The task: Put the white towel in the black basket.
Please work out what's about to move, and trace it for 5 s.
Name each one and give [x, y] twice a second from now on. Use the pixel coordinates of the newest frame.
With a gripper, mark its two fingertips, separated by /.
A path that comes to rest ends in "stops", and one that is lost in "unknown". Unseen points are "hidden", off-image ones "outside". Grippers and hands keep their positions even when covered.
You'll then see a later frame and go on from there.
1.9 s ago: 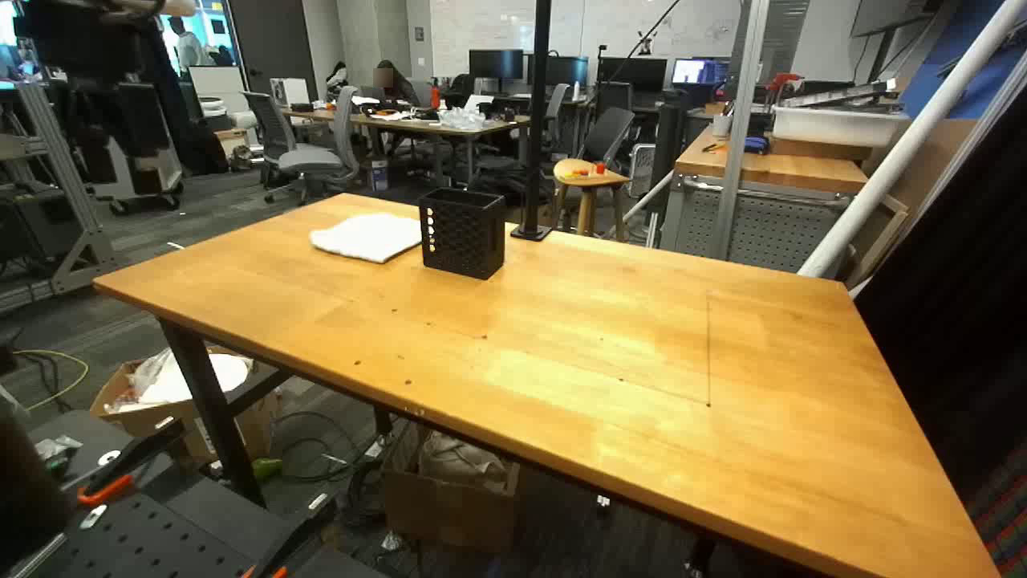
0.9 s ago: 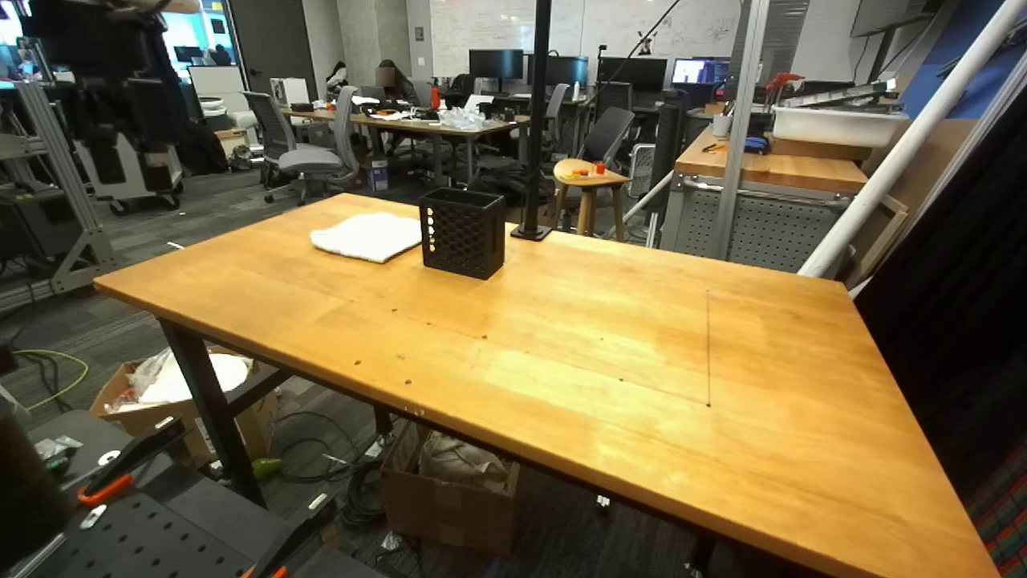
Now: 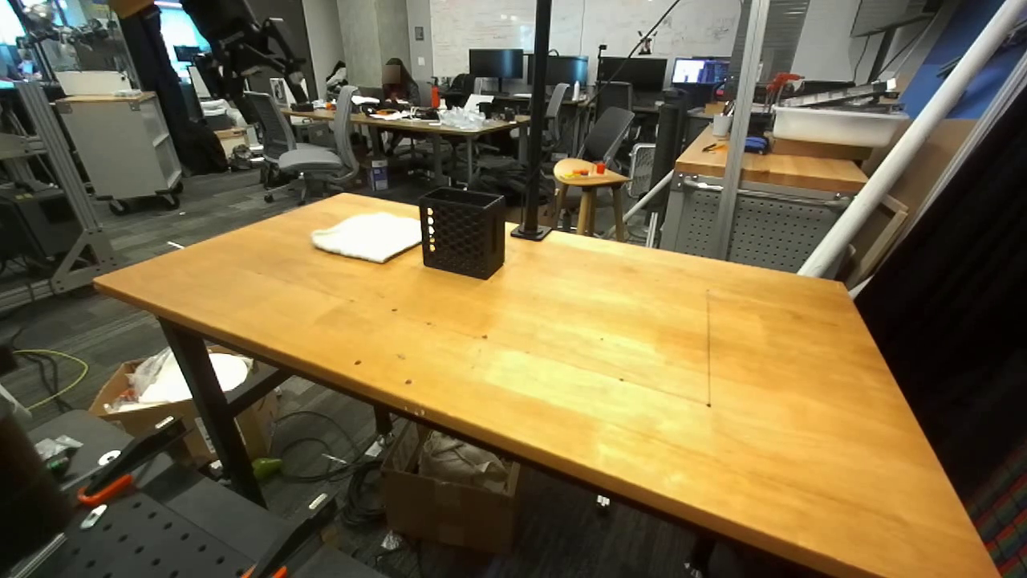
white towel: [369, 236] [369, 236] [369, 236] [369, 236] [369, 236] [365, 237] [354, 231] [347, 216] [346, 179] [368, 143] [407, 127]
gripper: [302, 101]/[257, 121] [341, 94]/[300, 115] [365, 127]/[328, 143] [382, 167]/[344, 178] [393, 216]/[355, 221] [390, 241]/[356, 242] [360, 239]/[348, 239] [344, 221]/[337, 221] [347, 169]/[340, 170] [368, 134]/[360, 136] [411, 115]/[403, 117]

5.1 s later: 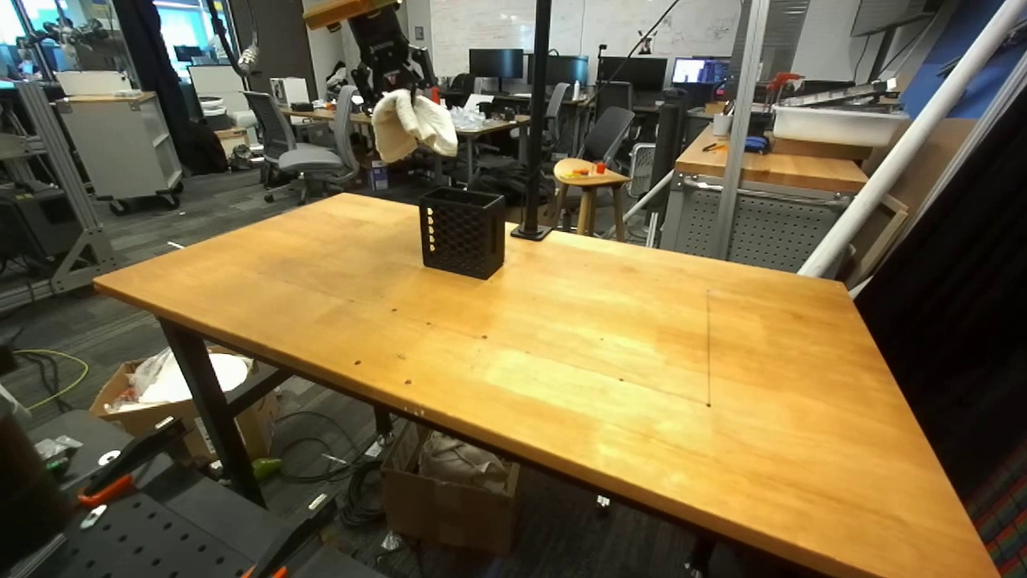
white towel: [412, 125] [437, 147] [462, 169] [464, 180] [462, 191] [452, 196] stops
gripper: [417, 116]/[409, 118] [464, 135]/[455, 137] [468, 161]/[459, 162] [458, 189]/[449, 190] [457, 200]/[448, 201] [444, 209]/[436, 209] [437, 207]/[430, 206] [450, 194]/[427, 193] [470, 151]/[423, 155] [463, 139]/[436, 144] [446, 148]/[446, 148]

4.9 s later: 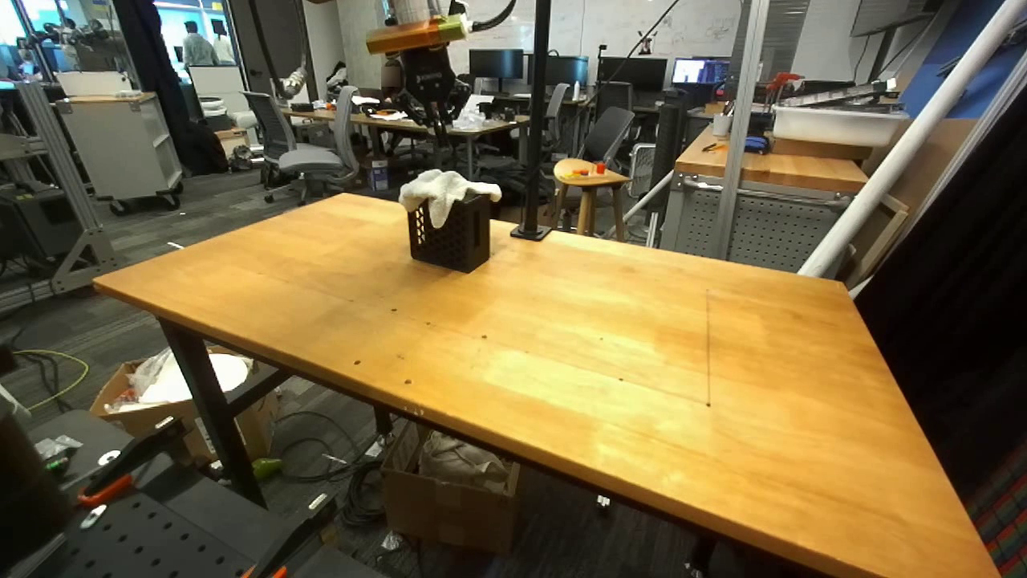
white towel: [448, 193] [448, 193] [447, 195] [444, 200] [432, 207] [424, 213] [424, 204] stops
black perforated basket: [449, 228] [449, 228] [449, 228] [449, 228] [436, 227] stops
gripper: [449, 146]/[443, 147] [442, 161]/[442, 161] [446, 186]/[445, 186] [443, 211]/[442, 211] [411, 237]/[411, 237] [425, 223]/[425, 223] [438, 176]/[438, 176] [423, 168]/[423, 168] [400, 165]/[400, 165] [397, 176]/[397, 176] [401, 185]/[401, 185]

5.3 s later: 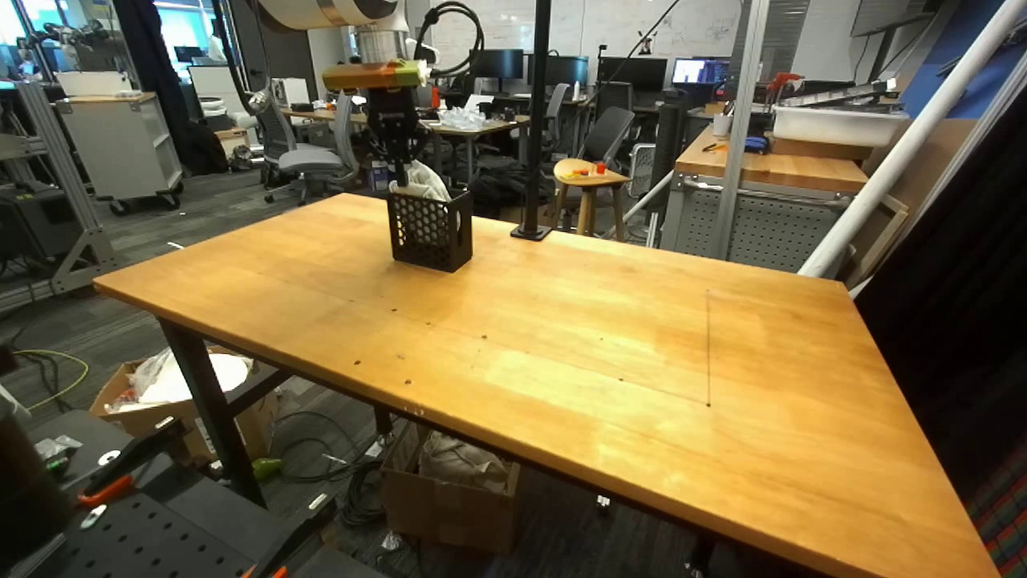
gripper: [405, 184]/[405, 184] [414, 181]/[414, 181] [423, 178]/[423, 178] [424, 179]/[423, 179] [418, 182]/[418, 182] [415, 186]/[415, 186] [412, 192]/[412, 192] [413, 198]/[412, 198] [418, 202]/[417, 202] [422, 205]/[421, 205] [420, 219]/[420, 219]

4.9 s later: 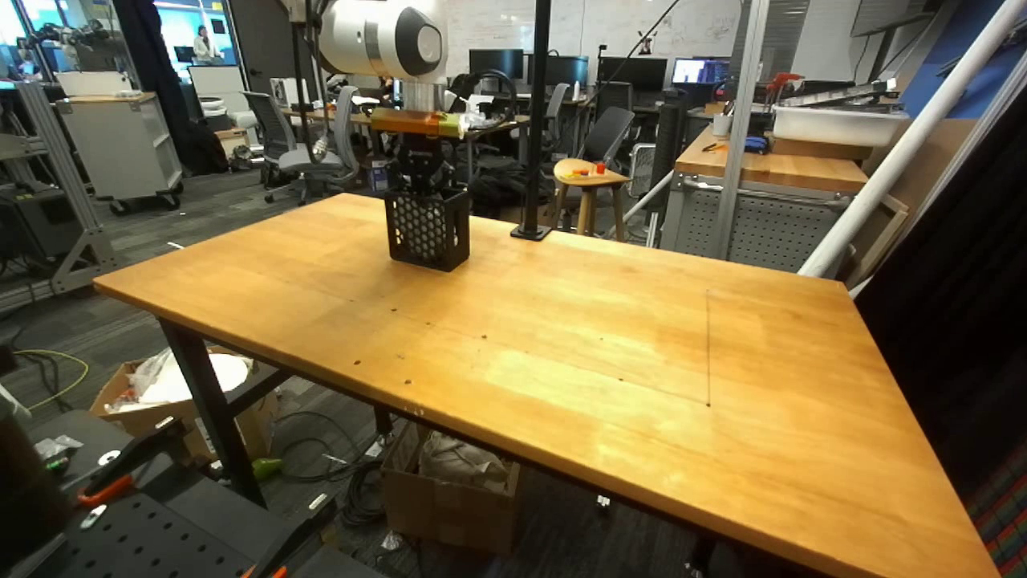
gripper: [422, 215]/[421, 215] [418, 223]/[417, 223] [426, 198]/[426, 198] [426, 153]/[426, 153] [418, 156]/[417, 156] [418, 152]/[417, 152] [418, 166]/[417, 166] [423, 172]/[423, 172] [427, 182]/[427, 182] [413, 182]/[412, 182] [402, 191]/[402, 191]

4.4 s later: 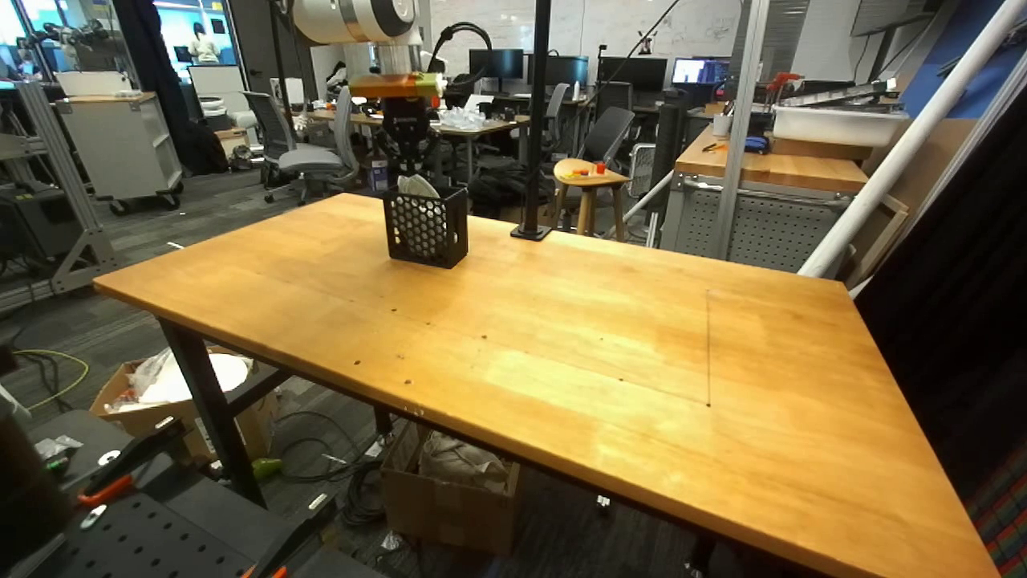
gripper: [415, 182]/[415, 182] [405, 186]/[405, 186] [394, 203]/[394, 203] [394, 202]/[394, 202] [400, 182]/[400, 182] [404, 170]/[403, 170] [405, 179]/[404, 179] [408, 191]/[408, 191] [414, 200]/[414, 200] [421, 208]/[421, 208] [420, 218]/[419, 218]

